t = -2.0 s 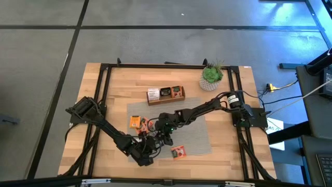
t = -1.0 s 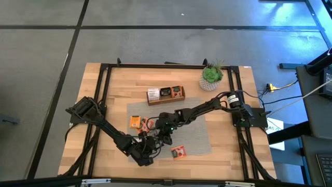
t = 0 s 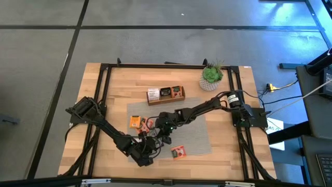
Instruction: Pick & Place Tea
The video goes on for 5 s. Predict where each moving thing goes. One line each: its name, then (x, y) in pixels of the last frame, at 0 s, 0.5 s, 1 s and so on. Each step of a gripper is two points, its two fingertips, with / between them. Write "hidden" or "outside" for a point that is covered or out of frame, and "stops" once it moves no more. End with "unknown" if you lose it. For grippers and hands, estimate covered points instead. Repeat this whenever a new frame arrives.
black tea packet: (152, 133) (156, 119) (167, 93) stops
robot's left gripper: (154, 147)/(154, 147) (156, 147)/(156, 147) (157, 137)/(158, 137) (159, 134)/(159, 134) (159, 133)/(159, 133) (158, 132)/(158, 133) (155, 136)/(155, 136) (163, 145)/(163, 146) (169, 153)/(169, 153) (169, 163)/(169, 163) (175, 154)/(175, 154)
robot's right gripper: (157, 137)/(157, 137) (155, 125)/(155, 125) (169, 92)/(169, 92) (169, 91)/(169, 91) (168, 88)/(168, 88) (168, 91)/(168, 89) (165, 86)/(165, 84) (174, 121)/(174, 119) (180, 141)/(179, 139) (187, 148)/(187, 146) (185, 150)/(184, 147)

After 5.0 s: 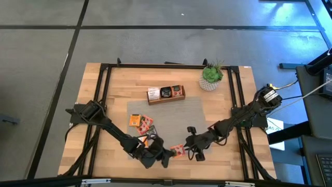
robot's left gripper: (175, 154)/(175, 154) (175, 150)/(176, 150) (174, 150)/(177, 152) (172, 152)/(176, 154) (173, 152)/(176, 154) (169, 155)/(172, 156) (168, 154)/(171, 154) (168, 154)/(172, 154) (170, 152)/(173, 152) stops

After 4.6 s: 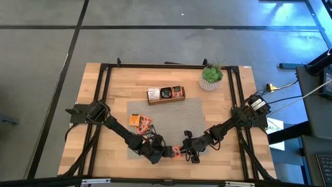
red tea packet: (176, 152) (176, 152) (176, 153) (177, 154) (178, 155) (182, 148) (186, 147) (189, 145) (193, 136) (188, 109) (180, 91)
robot's left gripper: (171, 152)/(172, 152) (171, 152)/(171, 152) (172, 153)/(172, 153) (174, 154)/(174, 154) (174, 153)/(174, 153) (178, 146)/(178, 146) (181, 144)/(181, 144) (182, 143)/(182, 143) (182, 140)/(182, 141) (168, 120)/(170, 122) (159, 106)/(161, 108)
robot's right gripper: (182, 152)/(181, 150) (181, 153)/(181, 150) (184, 148)/(184, 145) (183, 145)/(183, 142) (186, 148)/(185, 143) (184, 145)/(181, 138) (185, 147)/(183, 141) (184, 144)/(184, 143) (187, 139)/(187, 138) (187, 107)/(187, 107) (179, 86)/(179, 86)

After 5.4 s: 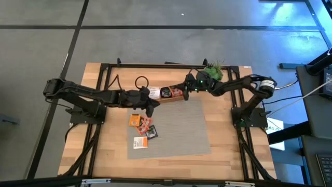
robot's left gripper: (159, 103)/(160, 104) (159, 99)/(160, 101) (159, 103)/(160, 104) (156, 125)/(157, 126) (141, 140)/(142, 140) (135, 142)/(137, 142) (134, 143)/(136, 142) (134, 143)/(136, 143) (134, 142)/(136, 142) (136, 141)/(138, 141) (133, 142)/(135, 142)
robot's right gripper: (174, 86)/(175, 86) (176, 87)/(176, 86) (176, 84)/(178, 80) (175, 113)/(174, 108) (173, 123)/(172, 117) (157, 133)/(156, 128) (148, 146)/(147, 141) (146, 146)/(144, 141) (149, 145)/(147, 140) stops

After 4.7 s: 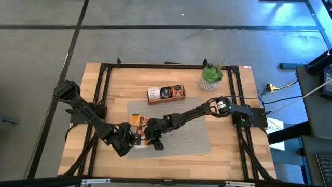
white and orange tea packet: (142, 142) (142, 142) (142, 142) (142, 142) (143, 142) (144, 142) (148, 133) (158, 126) (159, 124) (160, 122) (156, 106)
robot's left gripper: (136, 140)/(138, 140) (132, 142)/(136, 142) (134, 145)/(139, 145) (138, 145)/(141, 145) (139, 145)/(140, 145) (140, 144)/(140, 144) (146, 136)/(146, 136) (156, 128)/(156, 128) (158, 126)/(158, 126) (156, 122)/(156, 122) (150, 106)/(150, 106)
robot's right gripper: (149, 145)/(148, 140) (149, 145)/(148, 140) (149, 145)/(148, 140) (149, 145)/(148, 140) (149, 145)/(148, 140) (150, 144)/(148, 138) (176, 126)/(175, 121) (185, 123)/(186, 118) (181, 130)/(182, 125) (180, 120)/(179, 114) (165, 102)/(165, 93)

